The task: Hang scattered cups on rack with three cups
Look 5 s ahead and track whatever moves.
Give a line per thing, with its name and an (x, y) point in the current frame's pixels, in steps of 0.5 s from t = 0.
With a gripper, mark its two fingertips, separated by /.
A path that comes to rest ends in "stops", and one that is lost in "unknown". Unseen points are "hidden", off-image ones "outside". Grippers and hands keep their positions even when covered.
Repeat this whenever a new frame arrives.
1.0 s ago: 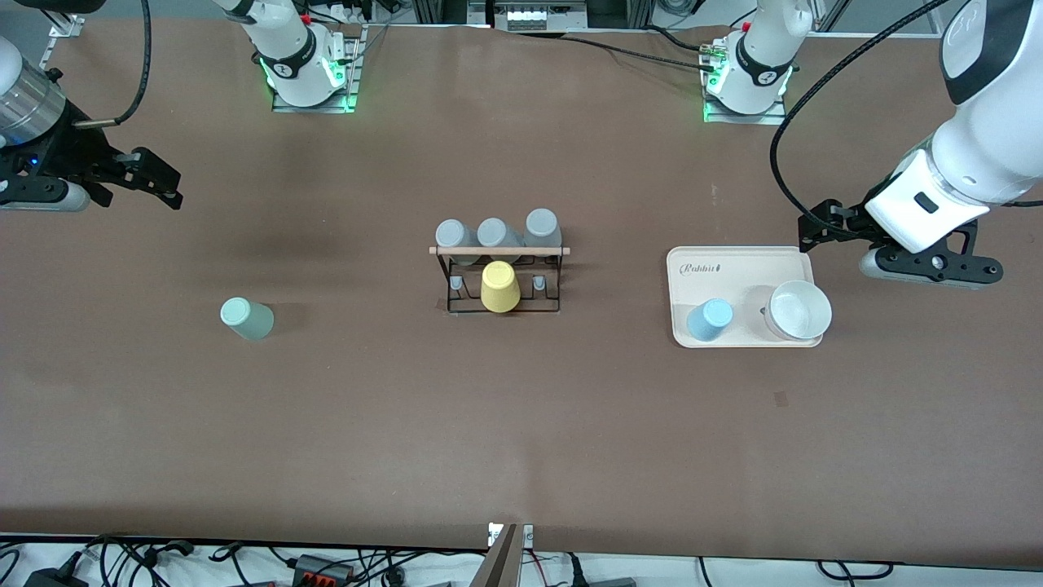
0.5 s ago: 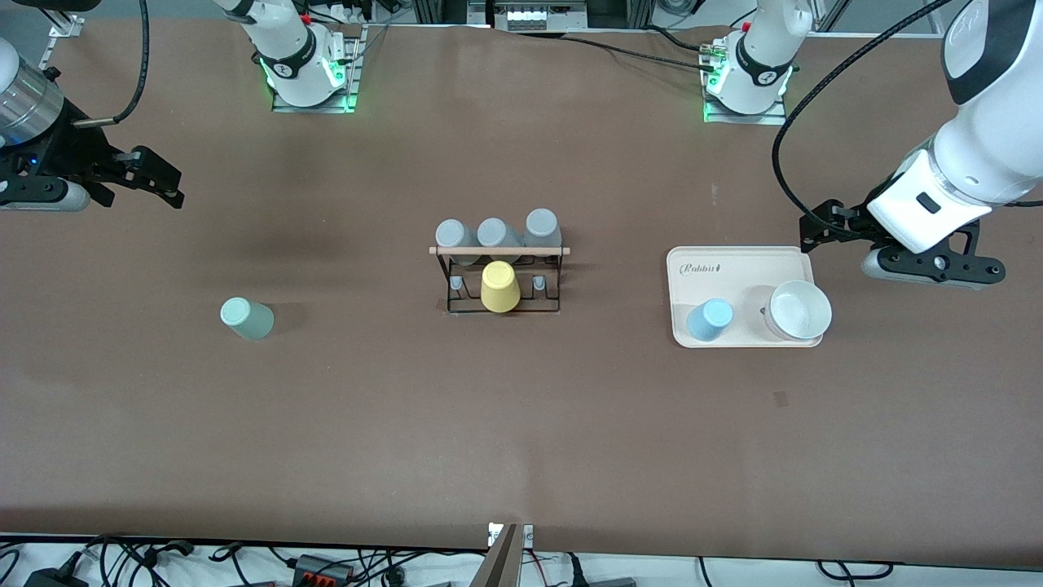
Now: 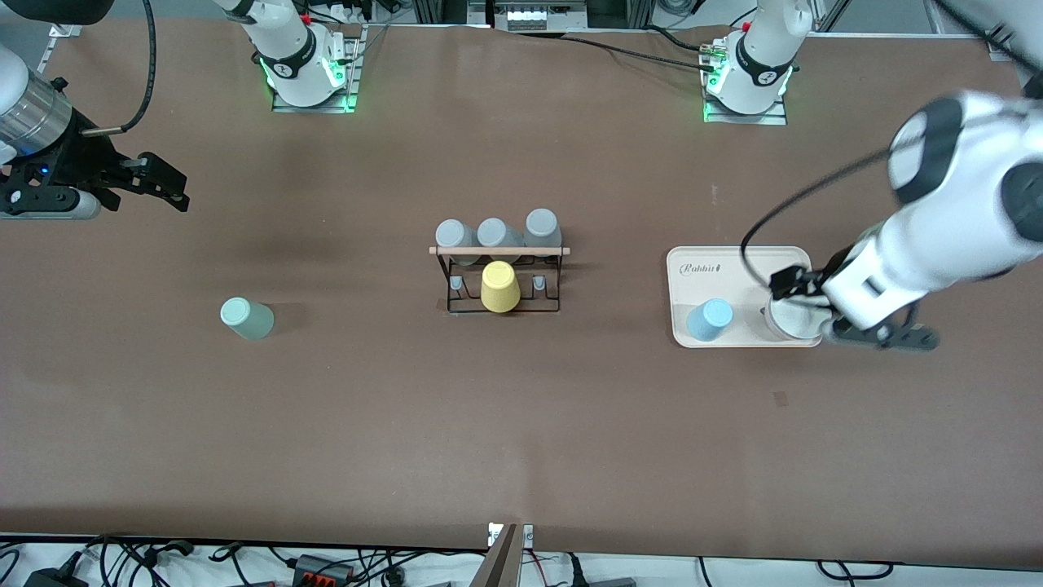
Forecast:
light blue cup: (709, 320) (709, 320) (709, 320) (712, 320) (694, 325) (635, 323) (576, 304) (551, 284) (544, 278) (539, 293) (539, 293)
robot's left gripper: (775, 295)/(832, 301) (715, 322)/(762, 329) (702, 321)/(745, 327) (699, 318)/(738, 323) (686, 321)/(715, 327) (625, 322)/(656, 327) (560, 305)/(592, 300) (538, 286)/(570, 279) (530, 279)/(561, 273) (550, 308)/(596, 299) (717, 368)/(765, 344)
robot's right gripper: (118, 207)/(181, 208) (122, 210)/(184, 210) (123, 210)/(185, 210) (125, 209)/(187, 209) (134, 211)/(196, 210) (149, 230)/(209, 229) (180, 293)/(231, 295) (206, 320)/(253, 321) (217, 317)/(261, 316) (219, 317)/(259, 316) (227, 321)/(257, 319)

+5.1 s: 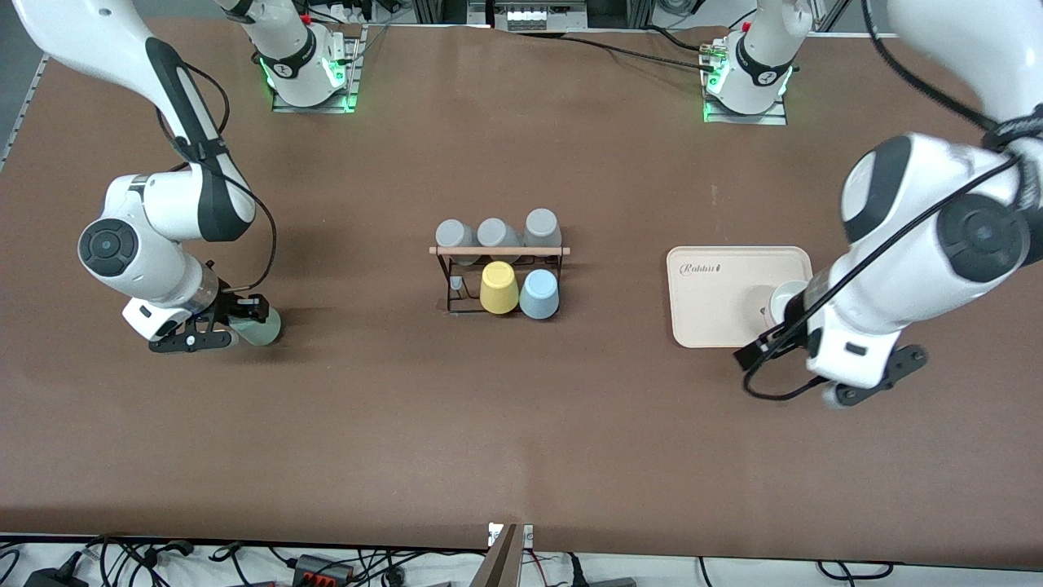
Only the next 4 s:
pale green cup: (254, 323) (319, 309) (384, 296) (448, 282) (455, 286) stops
robot's left gripper: (741, 359)/(790, 333) (797, 309)/(858, 298) (754, 275)/(815, 269) (765, 266)/(829, 270) (783, 259)/(848, 262) (776, 247)/(841, 250) (769, 251)/(833, 255) stops
robot's right gripper: (228, 322)/(259, 320) (284, 310)/(319, 310) (388, 280)/(422, 282) (423, 272)/(456, 277) (430, 275)/(462, 280) (438, 281)/(469, 286) (423, 288)/(471, 296) (289, 313)/(346, 323) (146, 294)/(208, 304)

